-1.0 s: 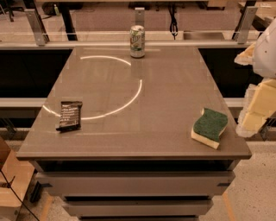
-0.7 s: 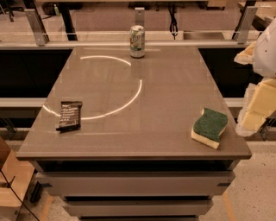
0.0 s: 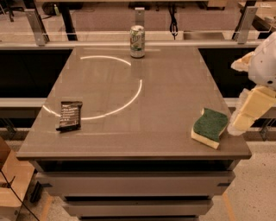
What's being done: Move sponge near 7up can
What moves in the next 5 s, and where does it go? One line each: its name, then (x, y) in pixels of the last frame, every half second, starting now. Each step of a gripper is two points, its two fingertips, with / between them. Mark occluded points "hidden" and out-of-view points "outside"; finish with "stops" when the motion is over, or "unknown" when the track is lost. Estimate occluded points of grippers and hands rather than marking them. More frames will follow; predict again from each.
green and yellow sponge: (210, 128) (210, 128) (210, 128) (210, 128) (210, 128) (207, 118) (204, 107) (203, 107) (199, 108) (188, 89) (181, 71)
white gripper with yellow fingers: (233, 131)/(232, 66) (227, 132)/(228, 71) (213, 135)/(217, 82) (204, 140)/(210, 95) (196, 145)/(203, 107) (194, 130)/(201, 98) (193, 115)/(199, 88) (192, 114)/(199, 87) (187, 114)/(196, 89) (177, 95)/(189, 71) (169, 77)/(182, 54)

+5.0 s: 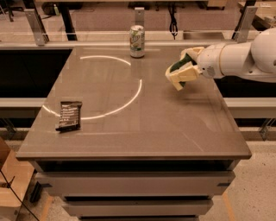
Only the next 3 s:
green and yellow sponge: (181, 71) (178, 69) (169, 61) (161, 54) (154, 50) (152, 54) (151, 57)
white gripper with yellow fingers: (169, 77)/(182, 54) (166, 74)/(180, 52) (157, 66)/(173, 44) (150, 58)/(166, 38) (143, 54)/(159, 35) (138, 57)/(161, 32) (134, 60)/(162, 29)

